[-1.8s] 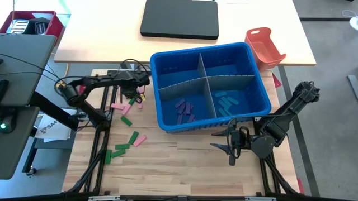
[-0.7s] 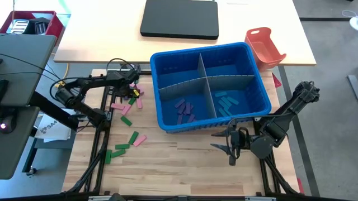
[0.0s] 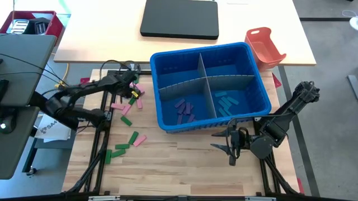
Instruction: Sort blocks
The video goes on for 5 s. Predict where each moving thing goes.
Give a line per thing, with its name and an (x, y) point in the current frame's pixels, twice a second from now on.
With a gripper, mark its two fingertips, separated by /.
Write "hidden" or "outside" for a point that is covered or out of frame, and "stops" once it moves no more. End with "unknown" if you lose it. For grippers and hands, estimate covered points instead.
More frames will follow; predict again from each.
purple block: hidden (150, 85) hidden hidden hidden hidden (198, 113) (198, 113) (198, 113) (198, 113) hidden
robot's left gripper: (127, 93)/(129, 94) (150, 86)/(152, 88) (186, 95)/(184, 99) (187, 104)/(184, 106) (185, 111)/(182, 112) (186, 109)/(181, 113) (185, 101)/(181, 107) (165, 109)/(163, 114) (139, 128)/(140, 132) (129, 140)/(131, 143) (131, 134)/(132, 137)
robot's right gripper: (211, 144)/(211, 136) (210, 144)/(211, 135) (211, 147)/(211, 139) (211, 147)/(212, 138) (211, 145)/(212, 137) (211, 144)/(212, 136) (211, 144)/(212, 136) (208, 141)/(210, 133) (196, 143)/(197, 135) (189, 133)/(190, 125) (176, 131)/(175, 124)

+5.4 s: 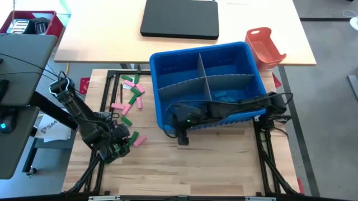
blue divided bin: (208, 86) (208, 86) (206, 86) (201, 90) (198, 93) stops
pink block: (140, 140) (140, 140) (140, 140) (140, 140) (140, 140) (139, 139) (138, 136) (136, 133) (135, 142) (140, 147) (147, 143)
green block: (133, 138) (133, 138) (133, 138) (133, 138) (133, 138) hidden hidden hidden (127, 130) stops
robot's left gripper: (130, 135)/(132, 138) (132, 134)/(133, 137) (130, 137)/(132, 140) (127, 134)/(129, 137) (136, 136)/(138, 141) (141, 134)/(143, 139) (142, 137)/(144, 140) (143, 131)/(143, 133) (142, 142)/(142, 144) (143, 148)/(143, 150) (150, 145)/(149, 149)
robot's right gripper: (168, 132)/(167, 125) (170, 130)/(170, 123) (167, 133)/(167, 130) (161, 141)/(161, 136) (160, 135)/(160, 124) (175, 140)/(176, 128) (176, 140)/(178, 129) (165, 149)/(163, 137) (148, 146)/(147, 135) (142, 153)/(142, 141) (143, 147)/(143, 144)

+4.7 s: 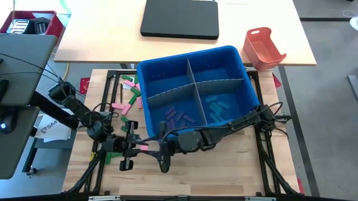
pink block: (143, 147) (150, 140) (184, 93) (211, 54) hidden hidden hidden hidden hidden (204, 81) (204, 81)
robot's left gripper: (147, 147)/(147, 150) (150, 133)/(151, 143) (137, 123)/(141, 134) (138, 123)/(143, 134) (139, 125)/(144, 136) (140, 125)/(144, 136) (140, 125)/(144, 136) (140, 125)/(144, 136) (139, 125)/(143, 135) (135, 126)/(139, 136) (140, 133)/(143, 141)
robot's right gripper: (142, 151)/(142, 142) (148, 139)/(148, 136) (186, 80)/(187, 78) (206, 65)/(208, 64) (206, 78)/(207, 78) (209, 79)/(211, 79) (208, 83)/(210, 82) (208, 83)/(210, 82) (211, 69)/(214, 67) (211, 94)/(212, 89) (206, 131)/(207, 125)

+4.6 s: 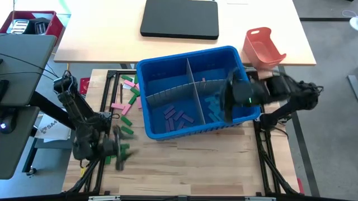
pink block: (139, 103) (139, 103) (139, 103) (139, 102) (140, 102) (139, 100) (137, 94) (135, 88) (147, 123) (160, 116) (163, 118)
robot's left gripper: (138, 139)/(140, 150) (137, 125)/(142, 131) (129, 110)/(136, 112) (134, 103)/(142, 104) (136, 103)/(143, 105) (136, 107)/(139, 108) (134, 97)/(136, 99) (134, 88)/(137, 91) (147, 122)/(147, 127) (160, 116)/(161, 121) (164, 119)/(164, 123)
robot's right gripper: (211, 103)/(212, 97) (205, 135)/(206, 129) (206, 139)/(207, 133) (206, 138)/(207, 132) (206, 138)/(207, 132) (207, 139)/(208, 133) (207, 143)/(208, 137) (208, 131)/(209, 126) (189, 130)/(189, 125) (174, 122)/(175, 113) (165, 123)/(165, 109)

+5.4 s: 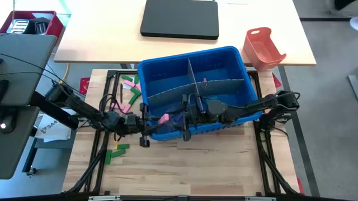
pink block: (164, 119) (166, 118) (187, 98) (209, 78) hidden hidden hidden (211, 82) (211, 82) (211, 82) hidden
robot's left gripper: (164, 119)/(164, 123) (166, 117)/(167, 122) (157, 112)/(160, 120) (158, 117)/(160, 126) (158, 118)/(160, 126) (158, 118)/(160, 126) (158, 117)/(160, 126) (149, 107)/(153, 113) (134, 86)/(139, 89) (135, 79)/(143, 82) (149, 71)/(155, 72)
robot's right gripper: (164, 123)/(163, 114) (164, 119)/(164, 114) (195, 69)/(198, 65) (209, 66)/(212, 65) (209, 79)/(212, 79) (211, 87)/(214, 86) (209, 86)/(214, 85) (214, 72)/(220, 68) (216, 90)/(221, 84) (216, 94)/(221, 88) (216, 96)/(221, 89)

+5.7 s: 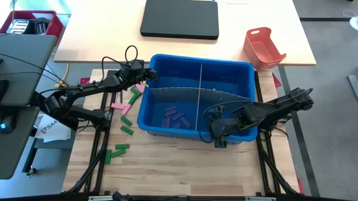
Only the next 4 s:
blue divided bin: (199, 99) (198, 100) (198, 100) (199, 100) (202, 93) (201, 81) (200, 69) (199, 61) (200, 61)
purple block: (186, 122) (185, 123) (185, 124) (186, 124) (190, 116) (188, 105) (186, 94) (185, 88) (186, 87)
pink block: (214, 90) (214, 92) (215, 93) (215, 93) (219, 83) (218, 71) (218, 60) (217, 52) hidden
robot's left gripper: (152, 69)/(157, 70) (153, 69)/(157, 70) (153, 69)/(157, 70) (155, 71)/(159, 71) (154, 66)/(158, 66) (147, 58)/(151, 59) (148, 52)/(152, 52) (162, 52)/(164, 53) (152, 64)/(154, 66)
robot's right gripper: (208, 133)/(208, 125) (207, 137)/(206, 126) (208, 142)/(209, 132) (210, 140)/(210, 133) (215, 131)/(214, 124) (212, 116)/(211, 109) (213, 106)/(212, 99) (222, 98)/(222, 95) (222, 94)/(223, 87)

